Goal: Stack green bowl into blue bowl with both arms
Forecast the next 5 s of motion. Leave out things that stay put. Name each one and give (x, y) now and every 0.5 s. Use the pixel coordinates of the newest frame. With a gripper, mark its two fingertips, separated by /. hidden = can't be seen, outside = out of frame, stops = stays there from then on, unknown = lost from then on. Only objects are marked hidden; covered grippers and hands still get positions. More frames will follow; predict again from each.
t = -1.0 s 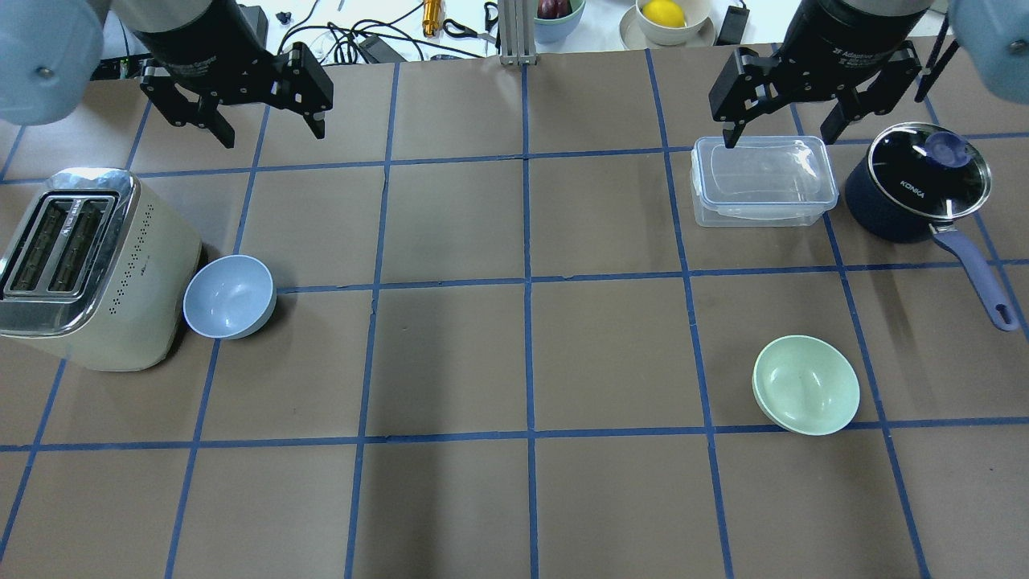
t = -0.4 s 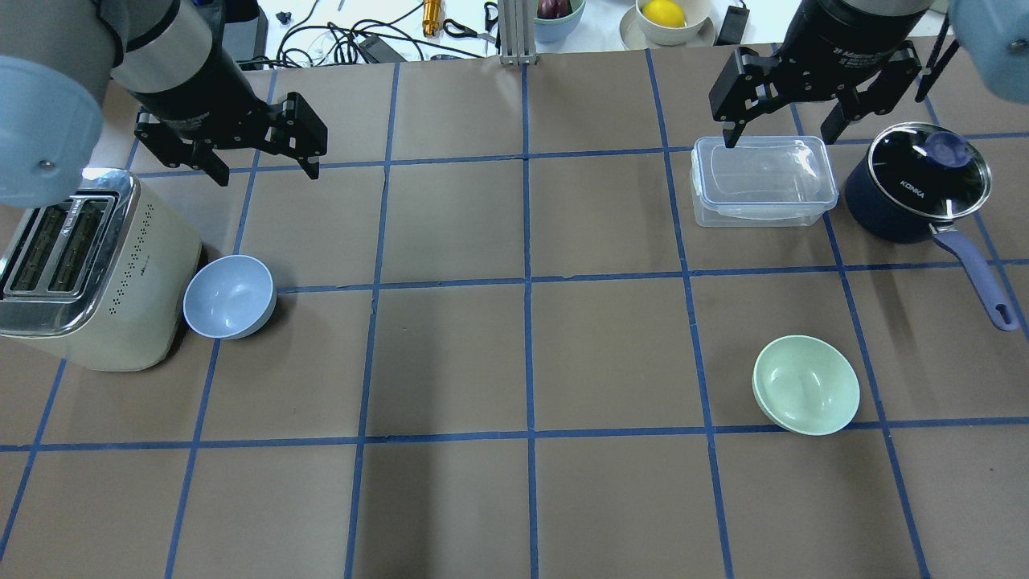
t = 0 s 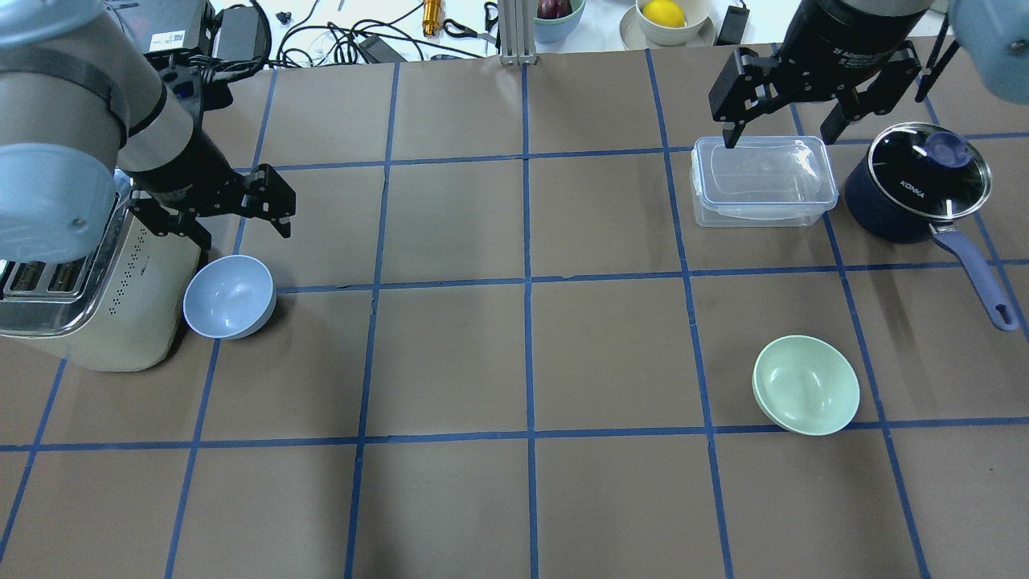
blue bowl: (230, 298) (230, 298) (230, 298) (224, 304) (271, 280) (361, 285) (452, 291) (512, 293) stops
robot's left gripper: (215, 241)/(288, 230) (241, 285)/(300, 276) (244, 303)/(288, 302) (264, 304)/(268, 304) (331, 273)/(334, 273) (476, 280)/(479, 279) (545, 277)/(548, 277) (549, 279)/(559, 277) (473, 223)/(522, 216) (301, 179)/(373, 178) (224, 180)/(306, 180)
robot's right gripper: (731, 139)/(821, 137) (731, 140)/(821, 138) (731, 140)/(821, 138) (731, 141)/(821, 139) (732, 141)/(822, 139) (732, 141)/(823, 139) (733, 142)/(823, 140) (732, 142)/(822, 140) (747, 168)/(835, 167) (803, 254)/(877, 258) (820, 325)/(886, 329)

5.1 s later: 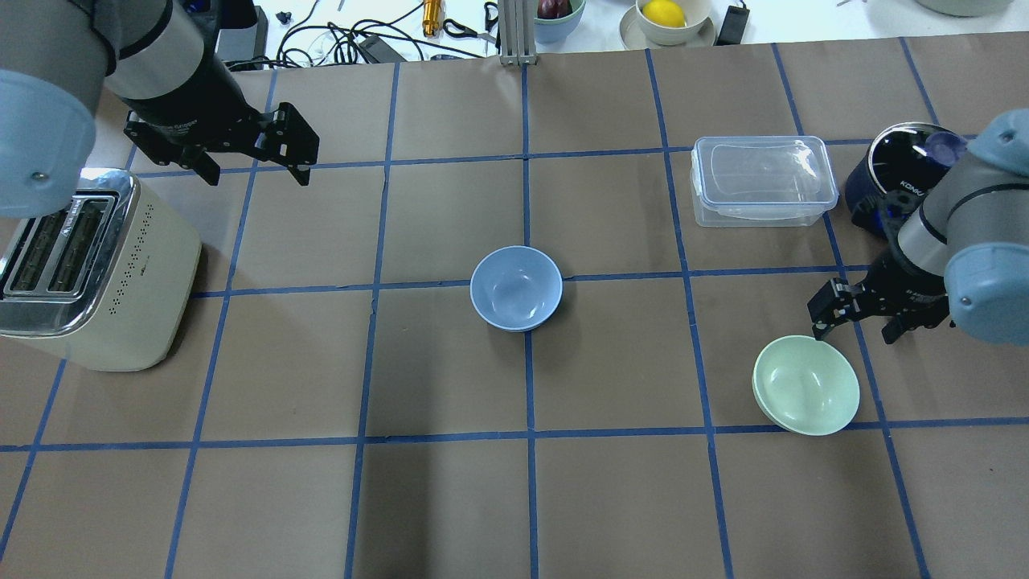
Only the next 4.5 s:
green bowl: (806, 384) (806, 384) (807, 389) (774, 313) (647, 245) (529, 248) (517, 274) (516, 283) stops
robot's right gripper: (819, 333)/(884, 337) (822, 385)/(872, 388) (849, 391)/(853, 391) (825, 314)/(829, 314) (696, 243)/(699, 243) (577, 252)/(580, 252) (565, 274)/(568, 274) (558, 260)/(585, 261) (597, 188)/(671, 190) (695, 196)/(779, 189)

